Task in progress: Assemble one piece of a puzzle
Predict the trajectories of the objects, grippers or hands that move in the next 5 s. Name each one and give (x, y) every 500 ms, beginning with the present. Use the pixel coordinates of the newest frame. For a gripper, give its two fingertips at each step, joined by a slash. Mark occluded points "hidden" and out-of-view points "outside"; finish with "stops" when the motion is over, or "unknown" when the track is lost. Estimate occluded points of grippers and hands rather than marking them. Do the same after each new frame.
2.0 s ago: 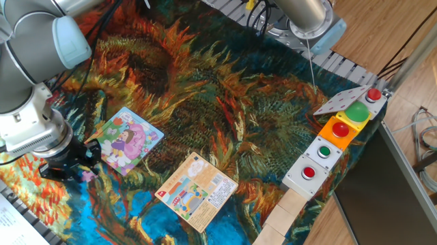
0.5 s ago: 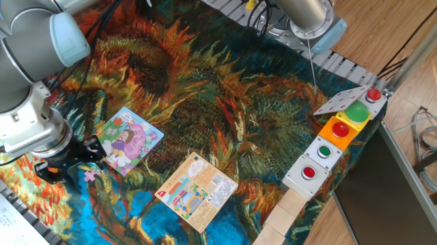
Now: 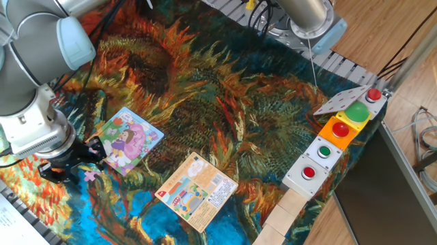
gripper: (101, 168)/(78, 180) (101, 167)/(78, 180) (101, 167)/(79, 179) (100, 168)/(79, 180) (100, 168)/(80, 180) (100, 169)/(81, 181) (100, 169)/(81, 181) (100, 169)/(81, 180) (100, 170)/(82, 181) (92, 175)/(90, 176) (90, 173)/(89, 173)

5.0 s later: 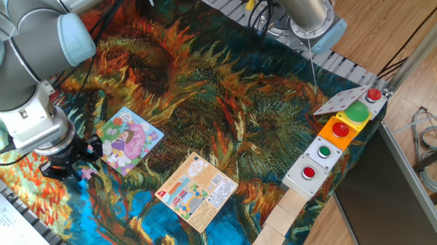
pink puzzle piece: (88, 172) (89, 170) (88, 171) (84, 174) (83, 174) (85, 172) (87, 170) (89, 167) (96, 162) (101, 157) (99, 154)
gripper: (90, 173)/(90, 173) (91, 169)/(91, 170) (90, 171)/(90, 171) (86, 174)/(85, 174) (85, 175)/(84, 175) (93, 172)/(92, 172) (94, 170)/(93, 170) (92, 167)/(91, 167) (98, 163)/(98, 163) (105, 159)/(105, 158) (102, 156)/(101, 156)

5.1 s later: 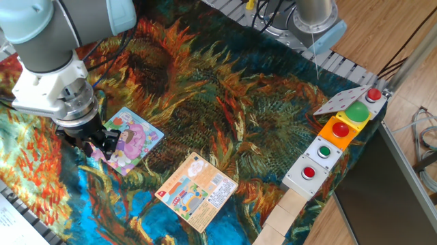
pink puzzle piece: (98, 154) (103, 157) (109, 155) (110, 156) (119, 152) (121, 149) (126, 150) (130, 148) (131, 146) (132, 144) (133, 143)
gripper: (101, 155)/(101, 155) (106, 158)/(105, 158) (111, 157)/(111, 156) (113, 156)/(113, 156) (122, 153)/(122, 153) (124, 150)/(123, 150) (129, 150)/(128, 150) (133, 149)/(133, 149) (134, 147)/(134, 146) (135, 144)/(135, 144) (136, 141)/(135, 141)

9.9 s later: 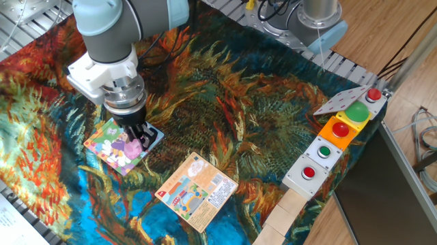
gripper: (142, 146)/(138, 142) (143, 146)/(137, 142) (143, 145)/(136, 140) (144, 145)/(135, 139) (144, 146)/(135, 139) (145, 146)/(134, 139) (146, 147)/(133, 138) (145, 147)/(132, 138) (144, 145)/(131, 137) (134, 141)/(134, 141) (130, 143)/(129, 143)

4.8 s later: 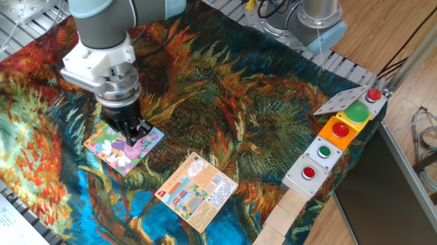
gripper: (133, 143)/(133, 143) (128, 142)/(128, 142) (129, 139)/(128, 139) (131, 132)/(130, 132) (131, 128)/(131, 128) (136, 123)/(136, 123) (133, 119)/(133, 119) (132, 120)/(131, 120) (130, 122)/(129, 122) (126, 128)/(126, 129) (122, 133)/(122, 133)

